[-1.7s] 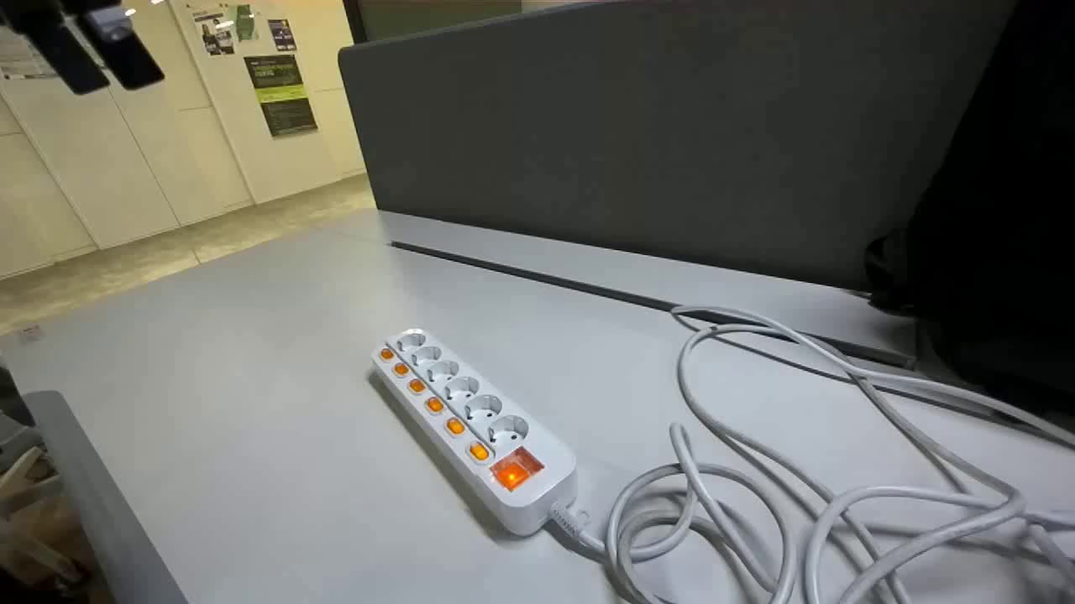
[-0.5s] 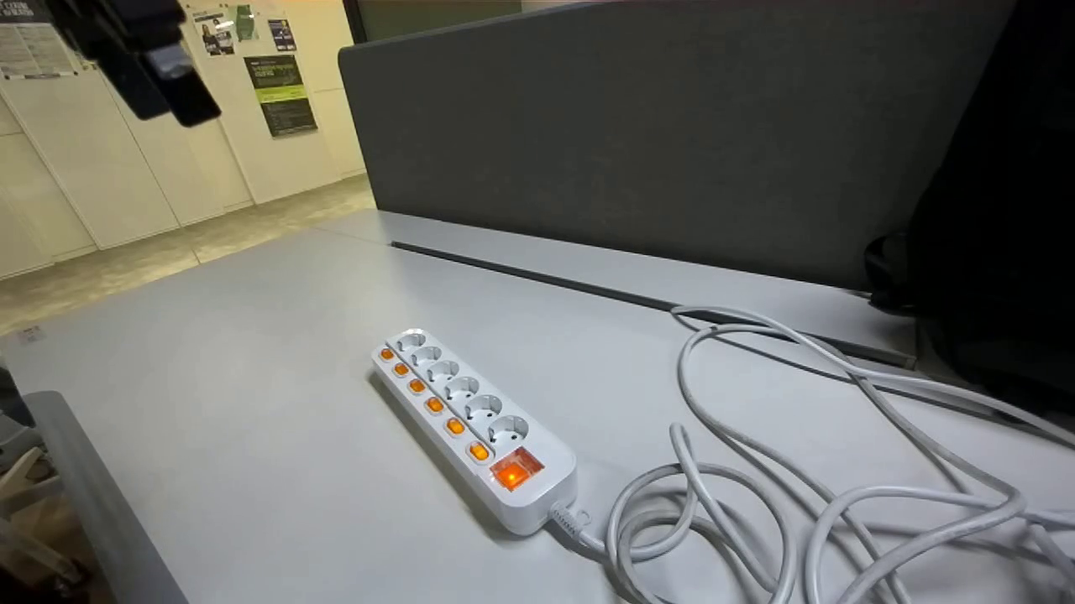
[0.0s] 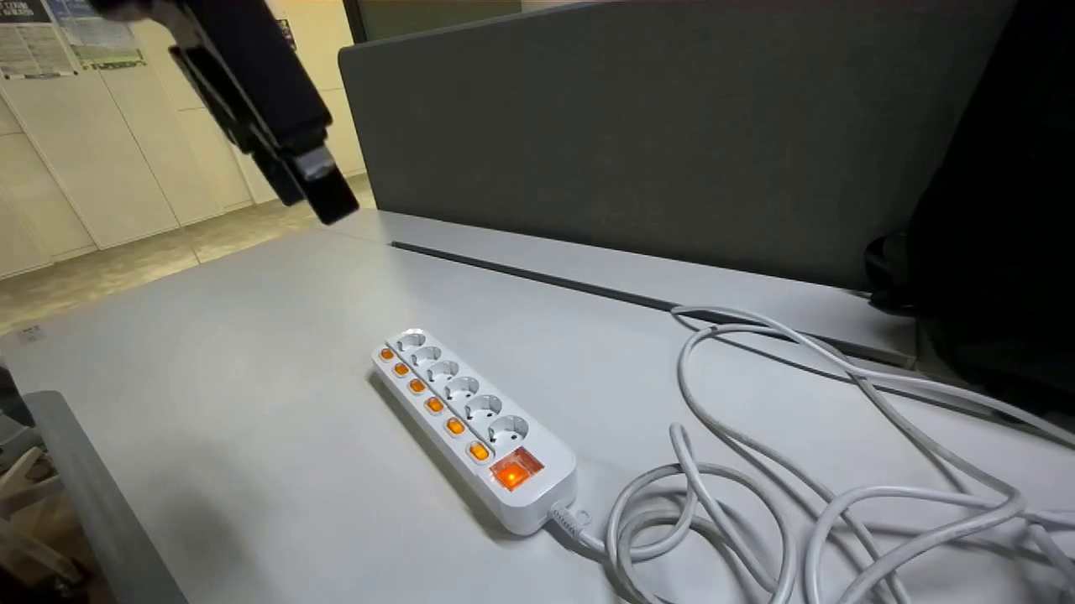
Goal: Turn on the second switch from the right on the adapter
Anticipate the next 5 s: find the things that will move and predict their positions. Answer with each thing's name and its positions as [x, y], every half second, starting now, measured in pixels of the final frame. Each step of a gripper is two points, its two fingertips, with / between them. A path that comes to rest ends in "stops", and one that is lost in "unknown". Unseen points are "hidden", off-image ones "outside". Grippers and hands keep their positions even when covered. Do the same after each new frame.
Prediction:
gripper: [342, 211]/[302, 198] [376, 310]/[356, 297] [404, 330]/[403, 329] [420, 351]/[420, 351] [419, 353]/[419, 353] [463, 393]/[462, 392] [501, 418]/[501, 418] [491, 431]/[491, 430] [472, 426]/[472, 425] [463, 426]/[462, 426] [461, 409]/[461, 408]

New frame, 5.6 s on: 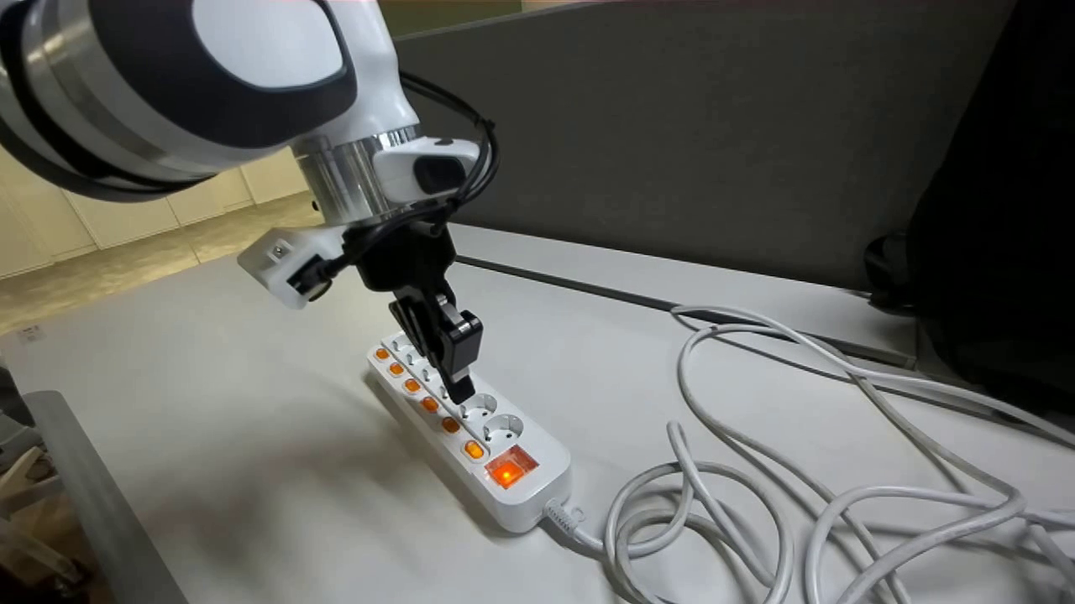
gripper: [464, 396]/[463, 395] [459, 402]/[459, 402] [460, 409]/[460, 409] [458, 406]/[457, 406] [451, 408]/[450, 408] [445, 415]/[444, 415] [446, 408]/[446, 408] [445, 403]/[445, 403] [443, 412]/[442, 412] [442, 427]/[442, 426] [450, 421]/[449, 420]

